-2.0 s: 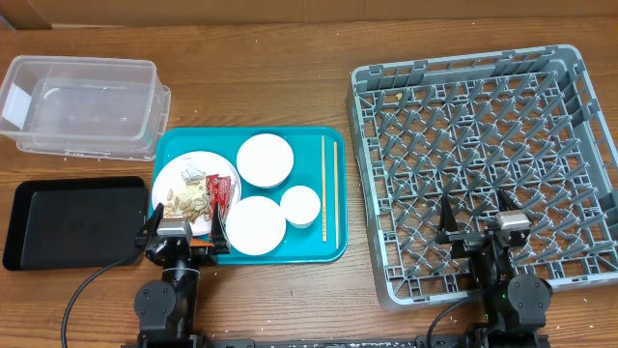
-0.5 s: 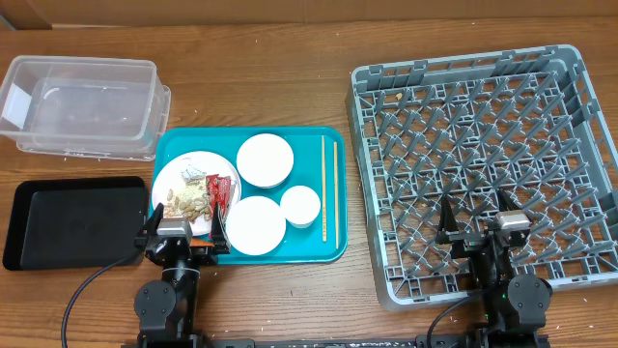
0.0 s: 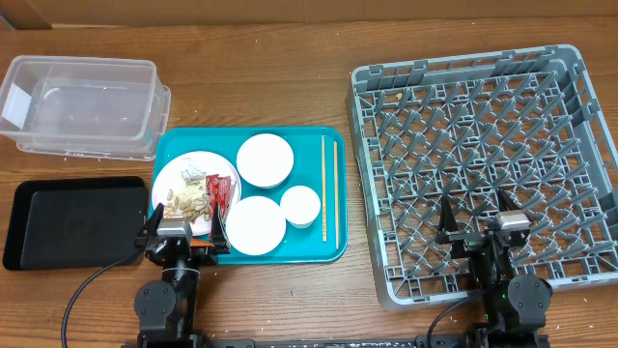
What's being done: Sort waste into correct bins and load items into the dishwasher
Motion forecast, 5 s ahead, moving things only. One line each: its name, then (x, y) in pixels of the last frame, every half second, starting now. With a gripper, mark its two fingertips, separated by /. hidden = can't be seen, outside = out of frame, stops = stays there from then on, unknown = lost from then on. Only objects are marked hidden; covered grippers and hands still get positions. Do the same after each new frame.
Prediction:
robot's left gripper: (163, 205)/(215, 204) (163, 205)/(215, 204) (163, 205)/(215, 204) (163, 205)/(215, 204) (162, 205)/(215, 204) (159, 207)/(211, 204) (148, 202)/(204, 199) (158, 172)/(212, 171) (155, 174)/(205, 161) (153, 182)/(191, 164) (178, 181)/(195, 172)
robot's right gripper: (443, 199)/(496, 192) (443, 199)/(496, 192) (443, 199)/(496, 192) (443, 199)/(496, 192) (443, 198)/(496, 192) (446, 195)/(496, 191) (464, 185)/(513, 190) (461, 161)/(512, 171) (454, 157)/(503, 168) (450, 160)/(499, 172) (450, 160)/(499, 172)

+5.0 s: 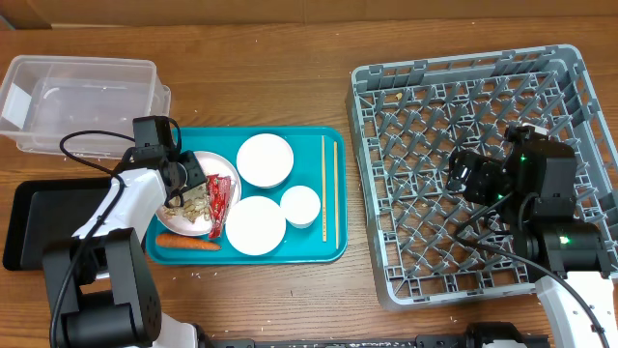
robot's left gripper: (178, 181)/(195, 172) (186, 167)/(186, 167) (131, 91)/(137, 88) (103, 107)/(110, 102) (169, 144)/(186, 136) (160, 163)/(178, 153) (156, 160)/(174, 150) (156, 158)/(174, 147) (156, 154)/(174, 144) (164, 154)/(183, 143) (174, 146)/(174, 146)

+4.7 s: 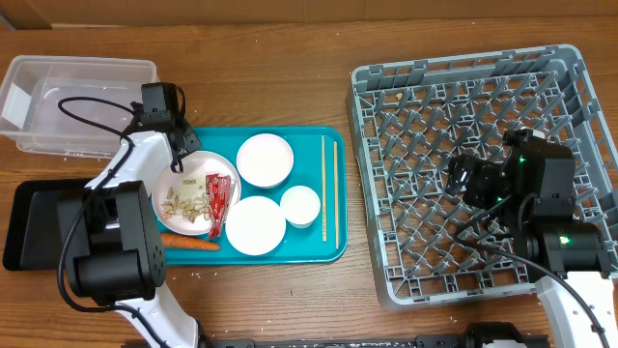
red wrapper: (218, 203) (218, 203) (218, 203) (218, 203) (218, 203) (218, 203) (218, 203) (219, 204) (215, 199) (169, 151) (128, 111)
robot's left gripper: (169, 150)/(179, 144) (174, 146)/(174, 146) (170, 133)/(170, 133) (126, 95)/(126, 95) (94, 115)/(113, 105) (197, 167)/(215, 162) (202, 192)/(225, 185) (207, 211)/(227, 205) (216, 202)/(216, 202) (167, 126)/(168, 126) (81, 77)/(81, 77)

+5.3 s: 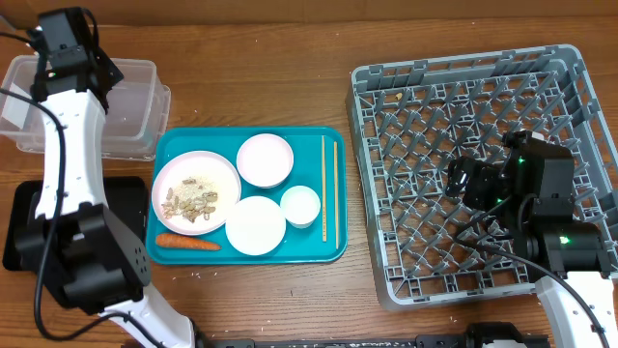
white cup: (300, 206) (300, 206) (300, 206) (300, 206) (301, 206) (306, 199) (328, 159) (380, 133) (393, 141) (391, 141) (408, 136)
robot's left gripper: (80, 85)/(93, 76) (96, 100)/(117, 88) (212, 125)/(234, 119) (261, 180)/(289, 181) (269, 194)/(297, 199) (287, 206)/(287, 206) (311, 144)/(311, 144) (363, 144)/(363, 144) (372, 149)/(372, 149) (372, 149)/(372, 148) (338, 162)/(352, 153)
robot's right gripper: (449, 168)/(498, 180) (449, 168)/(498, 180) (449, 168)/(498, 180) (449, 173)/(497, 185) (448, 183)/(496, 195) (447, 188)/(496, 201) (438, 166)/(484, 174) (387, 169)/(404, 147) (389, 169)/(398, 143) (390, 166)/(397, 145) (399, 148)/(412, 134)

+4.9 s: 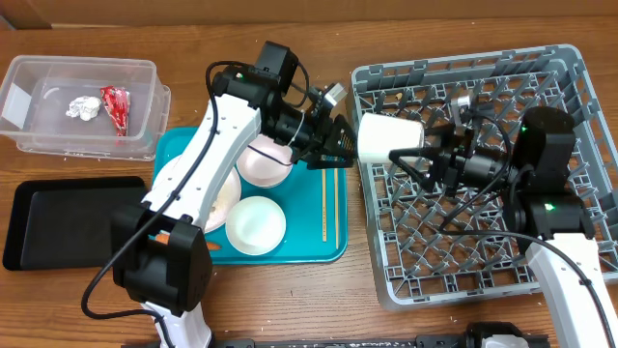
white cup: (390, 138) (478, 127) (562, 181) (565, 198) (568, 215) (571, 221) stops
pale pink bowl: (265, 160) (265, 160) (265, 160) (265, 160) (265, 160) (265, 160) (265, 160) (269, 162) (276, 165) (283, 167) hidden
robot's left gripper: (352, 162)/(365, 153) (244, 146)/(260, 136) (198, 137)/(219, 127) (196, 139)/(217, 129) (192, 143)/(219, 131) (164, 167)/(197, 152) (108, 192)/(142, 161) (106, 194)/(140, 163) (106, 194)/(140, 163) (106, 194)/(140, 162) (100, 176)/(135, 143)
robot's right gripper: (392, 155)/(402, 138) (480, 136)/(499, 144) (552, 182)/(580, 203) (574, 210)/(601, 234) (554, 203)/(588, 233) (477, 89)/(512, 95) (310, 131)/(339, 118) (287, 167)/(306, 161) (299, 165)/(304, 163) (310, 160)/(310, 160) (403, 31)/(403, 31)

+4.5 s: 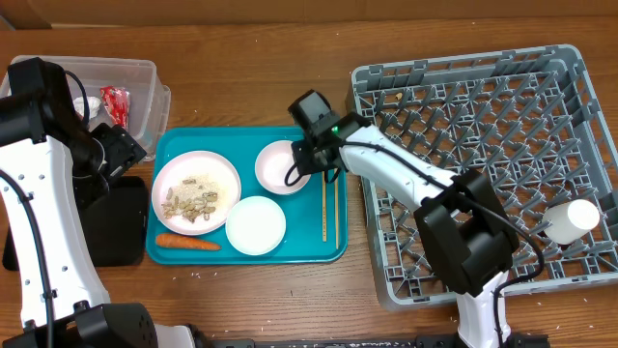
pale pink bowl: (283, 167) hidden hidden (601, 102) (592, 126) (589, 122) (582, 117) (575, 113) (539, 114) (522, 115) (522, 115)
robot's left gripper: (106, 194)/(140, 162) (100, 176)/(135, 143) (91, 163)/(127, 129) (90, 161)/(126, 126) (90, 162)/(127, 126) (90, 162)/(127, 126) (92, 168)/(129, 132) (92, 167)/(129, 132) (92, 167)/(129, 132) (92, 168)/(129, 132) (94, 175)/(132, 139)
robot's right gripper: (310, 160)/(310, 160) (403, 31)/(403, 31) (600, 59)/(600, 59) (608, 116)/(608, 116) (599, 135)/(599, 135) (596, 130)/(596, 130) (599, 112)/(600, 112) (586, 111)/(586, 111) (514, 100)/(541, 91) (496, 91)/(539, 83) (373, 112)/(411, 102)

